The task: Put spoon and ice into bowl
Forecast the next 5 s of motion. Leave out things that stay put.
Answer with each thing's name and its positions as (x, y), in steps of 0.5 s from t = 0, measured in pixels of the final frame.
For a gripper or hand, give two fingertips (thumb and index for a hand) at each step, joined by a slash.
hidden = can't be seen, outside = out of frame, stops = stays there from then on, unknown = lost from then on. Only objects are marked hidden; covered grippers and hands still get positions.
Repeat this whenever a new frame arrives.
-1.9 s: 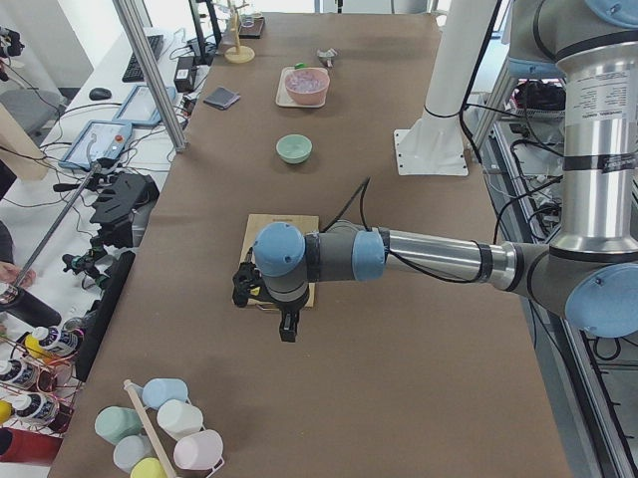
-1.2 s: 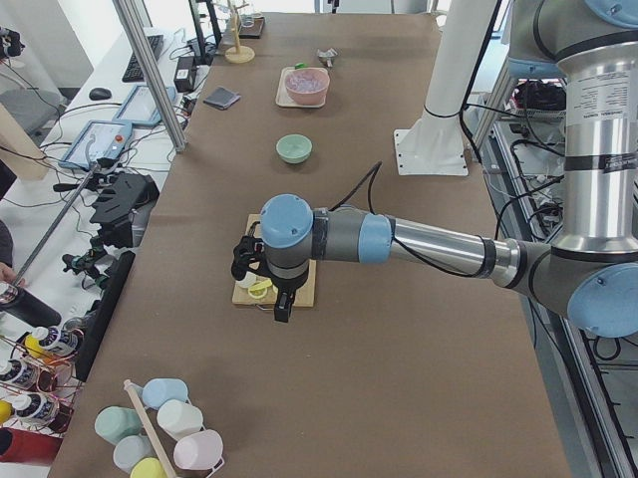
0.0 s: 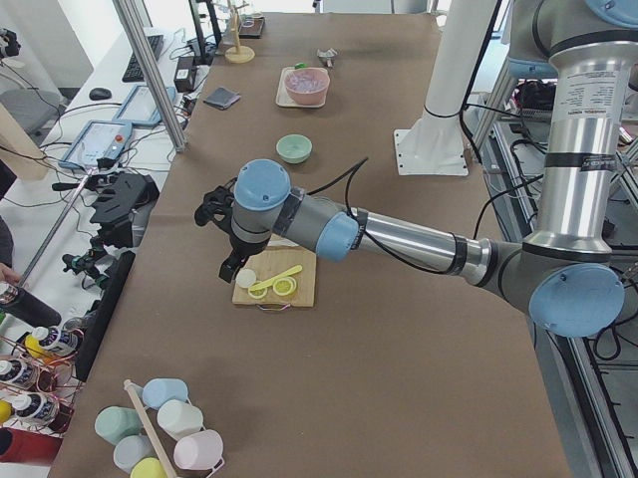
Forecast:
white spoon: (282, 242) (282, 242) (282, 242) (282, 242) (282, 242) (282, 242) (281, 223) (279, 197) (282, 168) (287, 151) (288, 150)
human hand: (18, 276)/(20, 282) (12, 275)/(13, 282) stops
robot's left gripper: (231, 272)/(254, 244) (243, 248)/(258, 220) (258, 240)/(266, 214) (262, 246)/(267, 222) (266, 247)/(269, 229) (270, 251)/(272, 237) (271, 244)/(271, 240) (268, 213)/(267, 209) (274, 172)/(273, 168) (281, 151)/(279, 147) (288, 156)/(283, 143)
robot's right gripper: (311, 10)/(307, 1) (307, 26)/(307, 19) (305, 49)/(308, 41) (301, 58)/(305, 48) (301, 60)/(305, 50) (301, 61)/(305, 51) (301, 61)/(305, 51) (301, 63)/(306, 53) (300, 68)/(307, 59) stops

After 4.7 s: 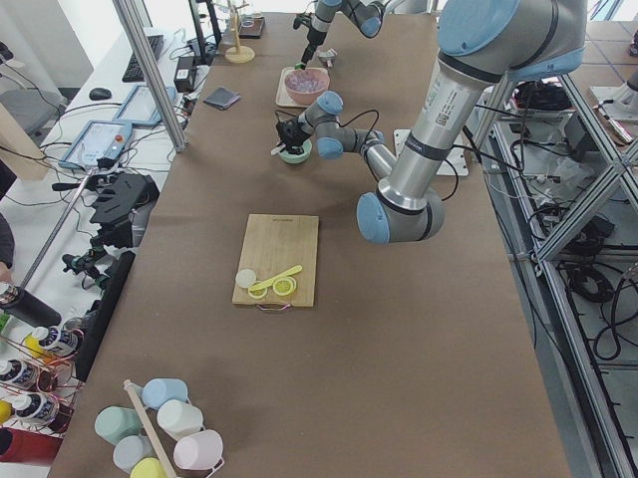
clear ice cube: (302, 78) (302, 78) (302, 78) (296, 80) (292, 81) (290, 82) (288, 84) (287, 87) (288, 92) (293, 105) (296, 140)
robot's left gripper: (281, 151)/(278, 147) (295, 157)/(290, 138) (297, 176)/(298, 155) (283, 208)/(290, 187) (282, 214)/(290, 193) (282, 215)/(290, 193) (282, 214)/(290, 193) (280, 215)/(288, 193) (257, 234)/(272, 213) (243, 266)/(262, 242) (250, 281)/(269, 255)
robot's right gripper: (301, 70)/(308, 61) (301, 71)/(307, 62) (302, 76)/(307, 66) (297, 81)/(301, 70) (289, 82)/(291, 73) (288, 82)/(290, 73) (288, 81)/(289, 76) (284, 83)/(285, 78) (287, 95)/(290, 91) (295, 125)/(299, 121) (294, 142)/(298, 137)

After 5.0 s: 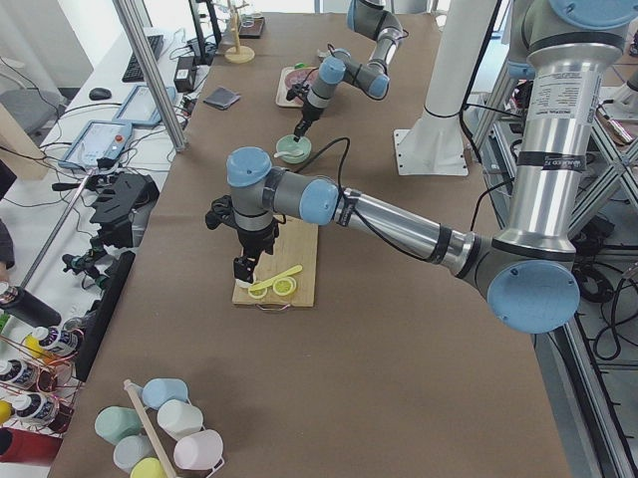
clear ice cube: (296, 139) (294, 142) (292, 145) (293, 148) stops
robot's left gripper: (249, 280)/(268, 254) (257, 290)/(274, 263) (271, 306)/(286, 277) (292, 326)/(301, 293) (300, 332)/(308, 297) (304, 336)/(311, 301) (313, 337)/(319, 302) (312, 331)/(319, 296) stops
robot's right gripper: (294, 141)/(298, 137) (292, 148)/(301, 139) (288, 135)/(296, 125) (283, 89)/(288, 80) (298, 45)/(297, 34) (328, 15)/(324, 5) (347, 11)/(346, 2) stops

